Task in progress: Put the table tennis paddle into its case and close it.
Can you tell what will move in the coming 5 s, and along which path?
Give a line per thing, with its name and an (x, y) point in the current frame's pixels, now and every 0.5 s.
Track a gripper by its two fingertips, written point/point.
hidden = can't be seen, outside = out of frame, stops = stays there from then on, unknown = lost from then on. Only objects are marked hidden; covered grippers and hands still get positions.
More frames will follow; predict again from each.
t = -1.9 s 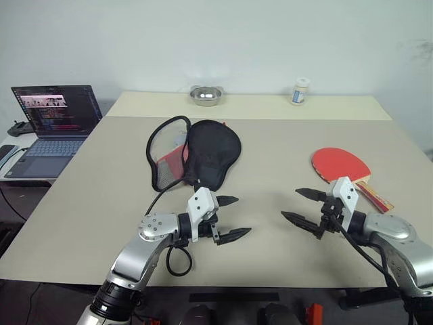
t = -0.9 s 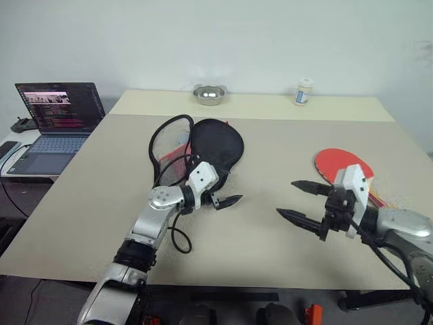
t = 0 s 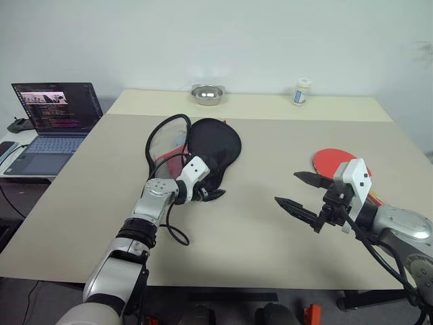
red and black paddle case: (194, 152) (196, 154) (224, 164) (249, 168) (252, 168) (253, 168) (252, 168) (255, 170) (262, 177) stops
plush whale zipper charm: (184, 138) (187, 139) (203, 148) (218, 149) (217, 148) (219, 148) (219, 148) (219, 148) (223, 150) stops
left gripper: (215, 169)/(226, 191) (218, 186)/(221, 189) (251, 198)/(253, 201) (276, 205)/(278, 208) (255, 201)/(265, 220) (235, 190)/(244, 216) (233, 187)/(242, 213) (239, 183)/(246, 212) (244, 184)/(250, 214) (247, 186)/(252, 216) (248, 188)/(252, 219)
right gripper: (294, 173)/(274, 197) (301, 171)/(282, 196) (313, 190)/(298, 218) (326, 190)/(311, 217) (328, 179)/(307, 200) (299, 181)/(282, 199) (279, 189)/(270, 198) (286, 194)/(283, 198) (300, 195)/(298, 198) (325, 186)/(315, 195) (366, 179)/(348, 191)

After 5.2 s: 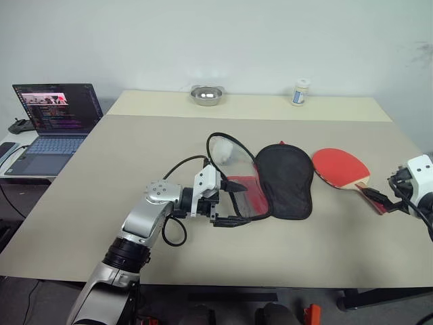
red table tennis paddle: (346, 173) (347, 174) (342, 173) (338, 163) (329, 139) (283, 161) (286, 168) (284, 172) (284, 172) (286, 173) (290, 173)
red and black paddle case: (263, 179) (265, 180) (260, 179) (257, 178) (260, 178) (262, 178) (259, 178) (260, 178) (260, 179) (262, 179) (272, 178)
left gripper: (248, 189)/(252, 220) (250, 187)/(254, 219) (250, 186)/(254, 218) (248, 187)/(253, 219) (245, 189)/(250, 221) (246, 189)/(250, 221) (246, 190)/(250, 221) (243, 191)/(248, 222) (227, 197)/(233, 222) (216, 197)/(217, 203) (248, 178)/(248, 183)
right gripper: (382, 177)/(361, 190) (368, 180)/(350, 197) (359, 185)/(346, 194) (348, 182)/(345, 185) (337, 163)/(333, 166) (285, 184)/(281, 188) (284, 187)/(279, 191) (288, 182)/(274, 189) (310, 178)/(286, 195) (337, 178)/(320, 203) (357, 180)/(341, 212)

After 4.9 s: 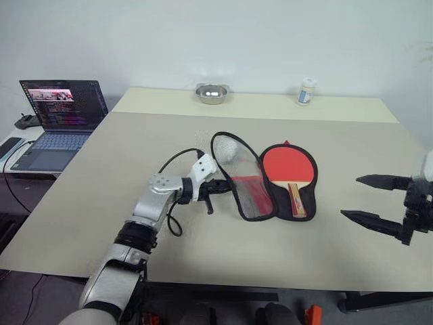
red table tennis paddle: (290, 173) (291, 174) (286, 173) (284, 173) (282, 173) (275, 180) (263, 196) (256, 211) (256, 214) (257, 218) (257, 220)
red and black paddle case: (267, 179) (289, 174) (286, 178) (284, 178) (282, 178) (275, 185) (262, 202) (256, 217) (257, 222) (257, 226) (257, 228)
plush whale zipper charm: (227, 150) (228, 149) (225, 150) (223, 151) (222, 152) (221, 155) (221, 159) (222, 165) (221, 167) (220, 170) (220, 171)
left gripper: (234, 183)/(234, 188) (283, 168)/(283, 171) (259, 178)/(259, 181) (247, 178)/(247, 182) (234, 179)/(234, 183) (225, 189)/(225, 193) (214, 215)/(214, 218) (208, 230)/(208, 234) (209, 230)/(209, 234) (211, 231)/(210, 234) (213, 225)/(214, 229)
right gripper: (356, 179)/(340, 211) (357, 180)/(342, 210) (349, 178)/(330, 197) (326, 181)/(314, 194) (303, 184)/(297, 191) (288, 195)/(285, 198) (277, 214)/(275, 218) (273, 230)/(270, 236) (283, 229)/(276, 243) (293, 228)/(282, 251) (290, 206)/(276, 234)

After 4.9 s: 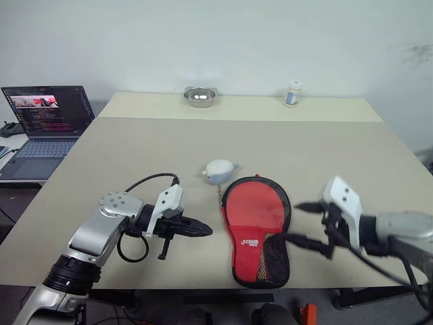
plush whale zipper charm: (219, 171) (222, 172) (224, 172) (226, 173) (225, 172) (241, 158) (270, 163) (296, 165) (306, 176) (307, 184) (302, 184)
left gripper: (212, 230)/(212, 233) (216, 205)/(219, 213) (220, 181)/(225, 194) (226, 170)/(232, 184) (227, 171)/(232, 183) (239, 156)/(246, 165) (269, 160)/(273, 169) (296, 160)/(298, 170) (305, 170)/(305, 183) (309, 172)/(308, 188) (308, 158)/(313, 179)
right gripper: (294, 207)/(280, 235) (275, 205)/(261, 231) (257, 203)/(242, 227) (248, 188)/(229, 209) (255, 199)/(238, 217) (254, 200)/(237, 219) (252, 207)/(235, 227) (249, 211)/(233, 233) stops

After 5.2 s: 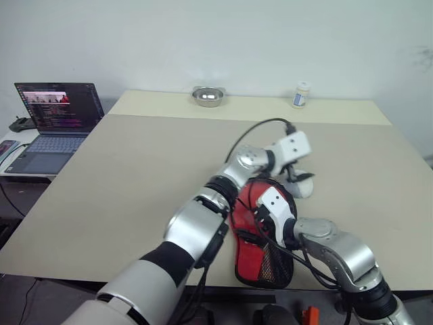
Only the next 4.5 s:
red table tennis paddle: (262, 221) (269, 223) (267, 223) (268, 223) (270, 222) (275, 223) (281, 226) (283, 228) stops
red and black paddle case: (263, 230) (269, 232) (267, 231) (268, 231) (270, 231) (276, 232) (281, 235) (283, 236) stops
plush whale zipper charm: (300, 184) (304, 185) (303, 185) (304, 184) (305, 184) (319, 195) (342, 252) (340, 311) (338, 315) (298, 318)
left gripper: (308, 153)/(315, 175) (256, 157)/(261, 182) (273, 198)/(274, 227) (273, 201)/(274, 230) (275, 202)/(277, 231) (280, 203)/(282, 231) (285, 206)/(288, 234) (287, 207)/(291, 235) (289, 207)/(294, 236) (291, 207)/(296, 236)
right gripper: (251, 209)/(234, 230) (278, 202)/(267, 232) (318, 179)/(299, 202) (317, 176)/(301, 193) (309, 177)/(300, 190) (321, 190)/(315, 200) (350, 245)/(342, 260) (350, 304)/(343, 322) (346, 307)/(340, 324) (335, 285)/(332, 322)

